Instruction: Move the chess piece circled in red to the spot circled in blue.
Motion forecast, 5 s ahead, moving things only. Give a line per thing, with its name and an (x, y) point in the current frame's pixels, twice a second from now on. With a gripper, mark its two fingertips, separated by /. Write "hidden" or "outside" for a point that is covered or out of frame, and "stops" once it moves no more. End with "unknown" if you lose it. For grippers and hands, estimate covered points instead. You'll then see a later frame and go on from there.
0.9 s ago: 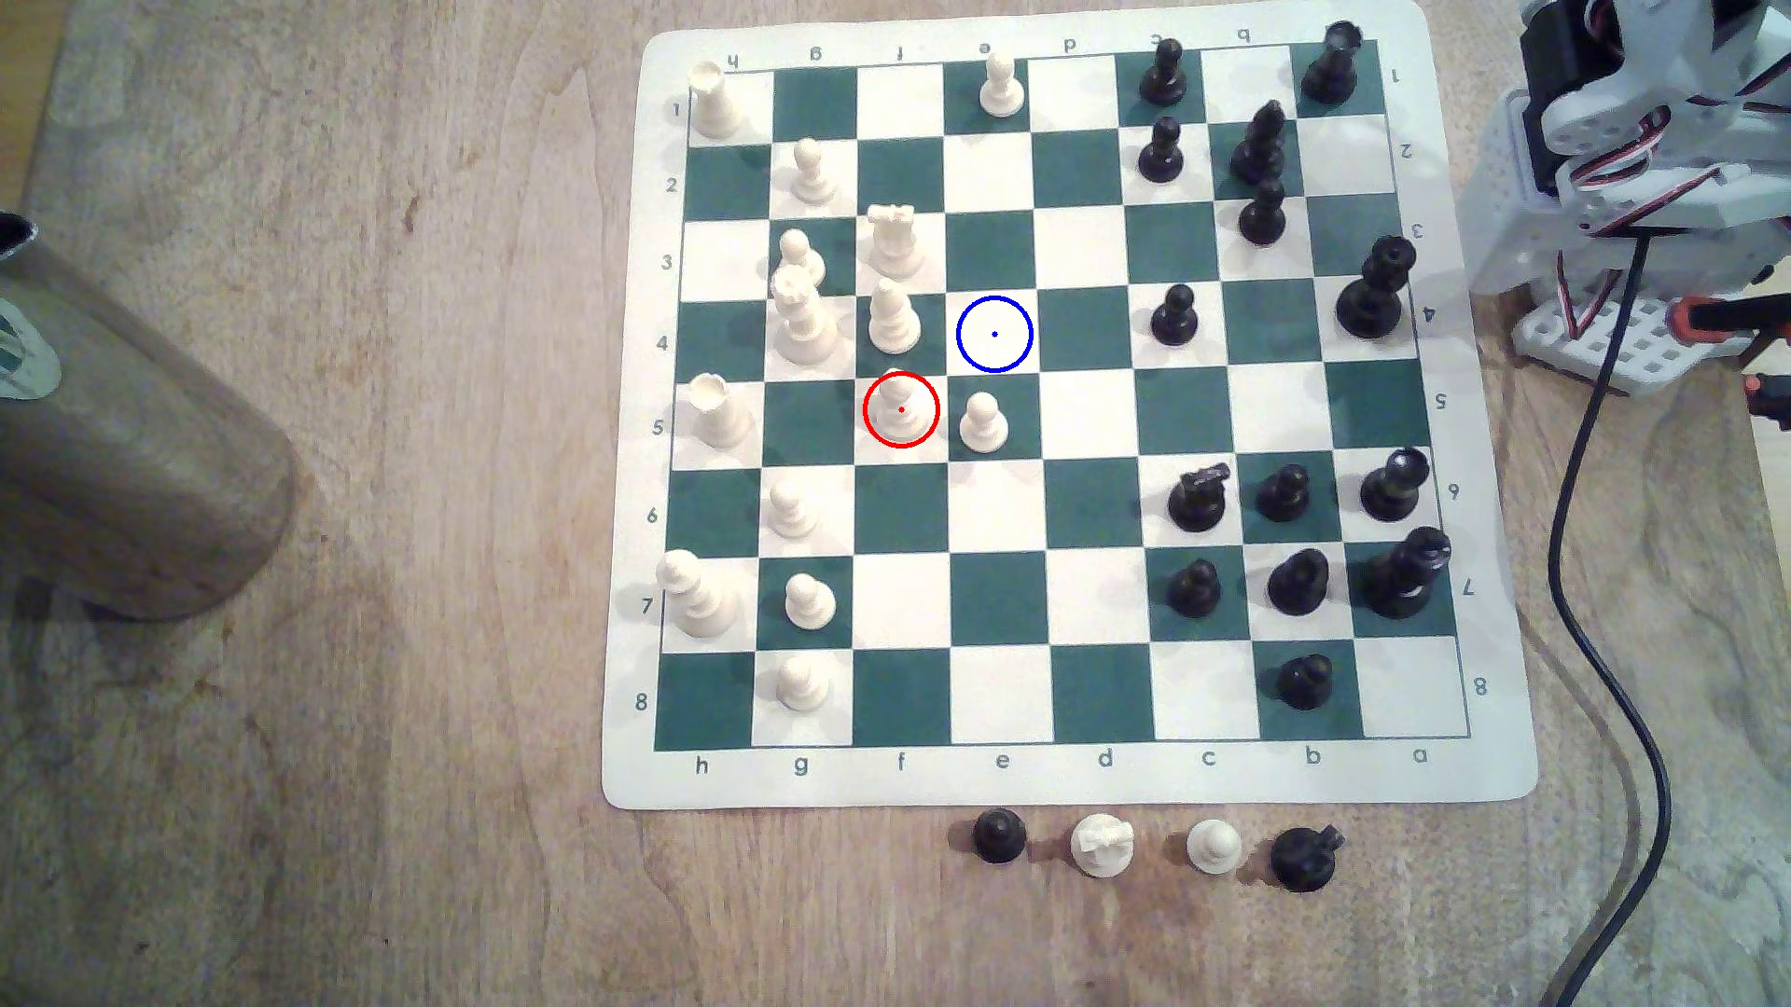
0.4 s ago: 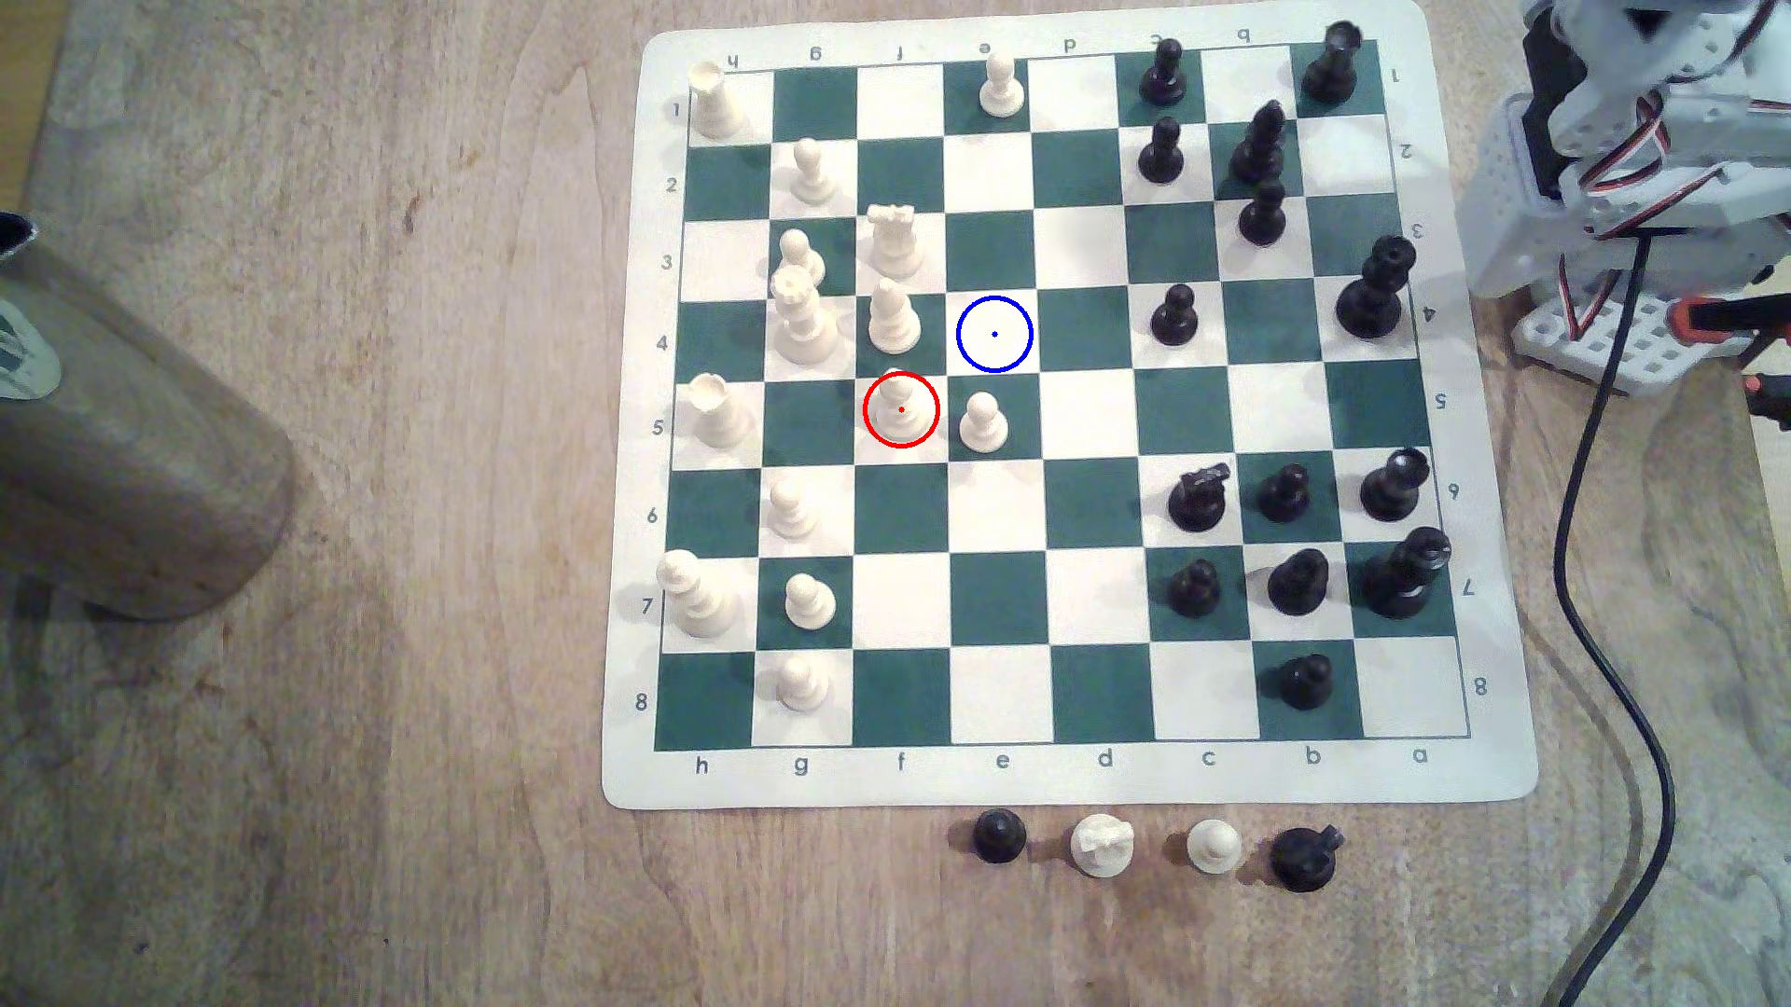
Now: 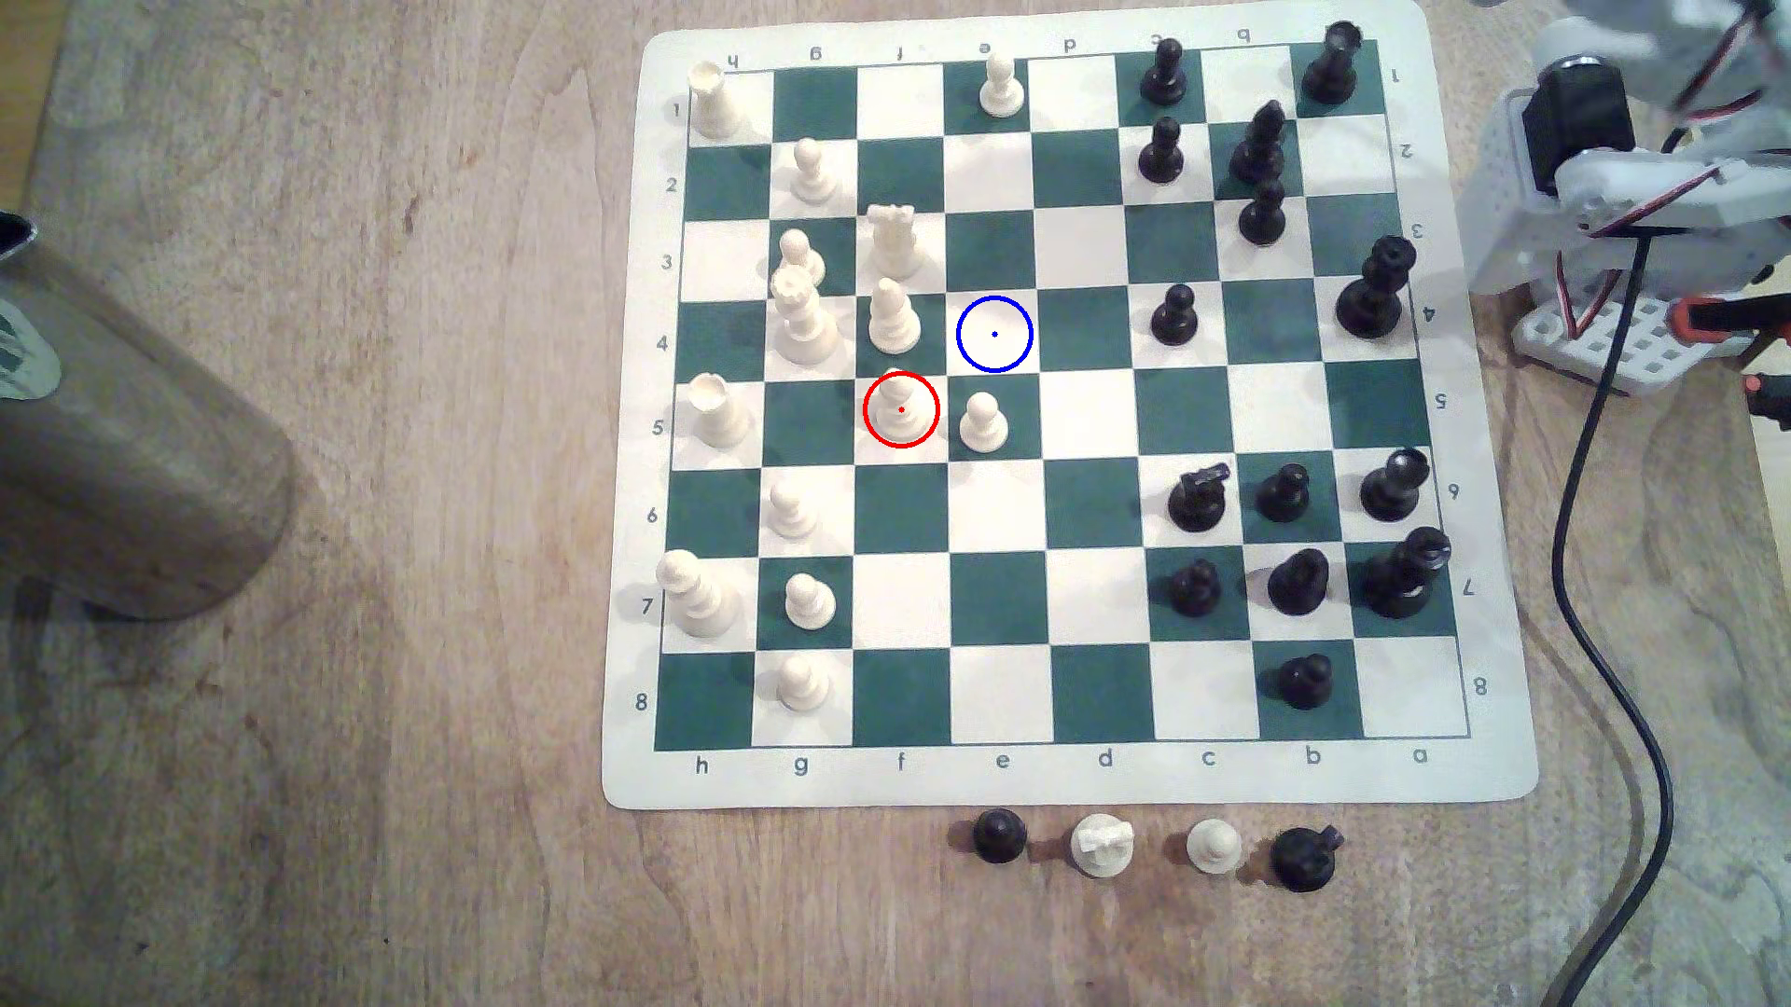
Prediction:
white chess bishop: (901, 406) (901, 406) (901, 406) (901, 406) (901, 406) (901, 406) (901, 406) (901, 406) (901, 406) (899, 396) (890, 346)
gripper: outside (1119, 14)/(1119, 18) (1040, 228)/(1062, 283) (968, 320)/(986, 367) (940, 382)/(955, 425) (905, 387)/(918, 430) (879, 402)/(891, 443) (869, 391)/(878, 429) (873, 409)/(881, 434) (875, 409)/(882, 430) (839, 359)/(844, 381)

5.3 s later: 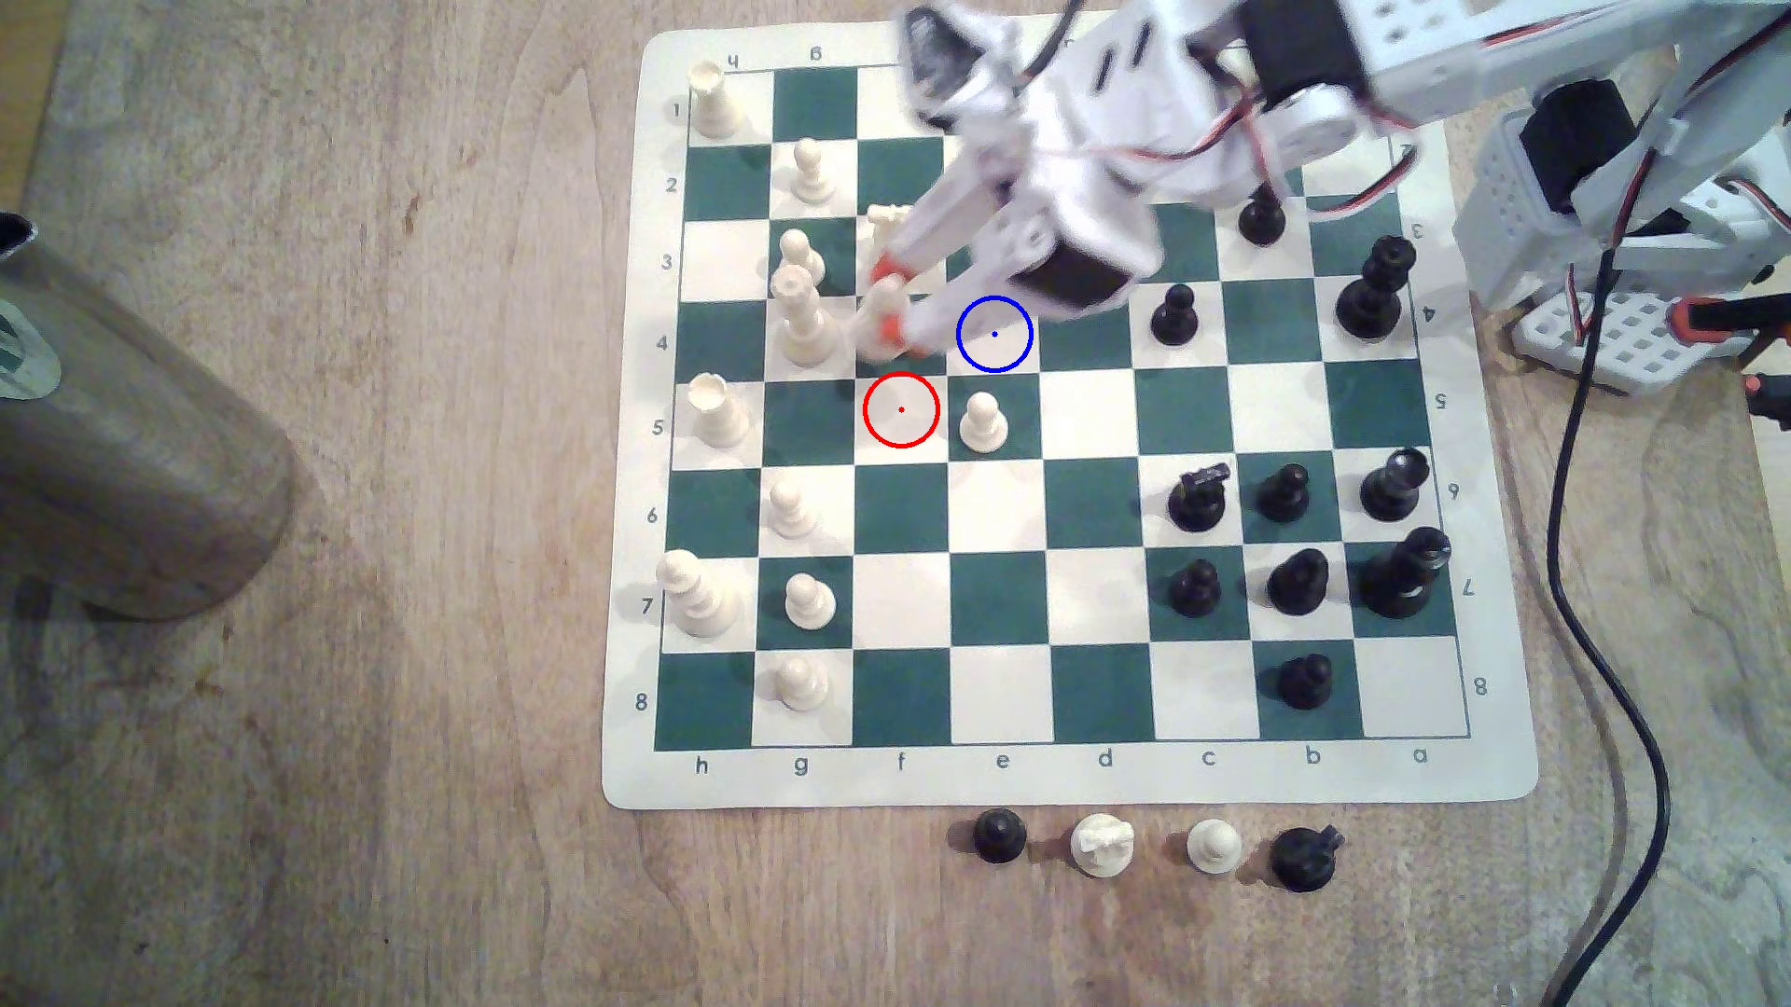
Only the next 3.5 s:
white chess bishop: (884, 316) (968, 257) (968, 280) (981, 301) (994, 323) stops
gripper: (873, 293)/(879, 316) (953, 233)/(957, 255) (945, 261)/(947, 283) (956, 296)/(958, 316) (960, 307)/(962, 327) (960, 299)/(962, 318) (960, 299)/(962, 318) (966, 302)/(970, 338)

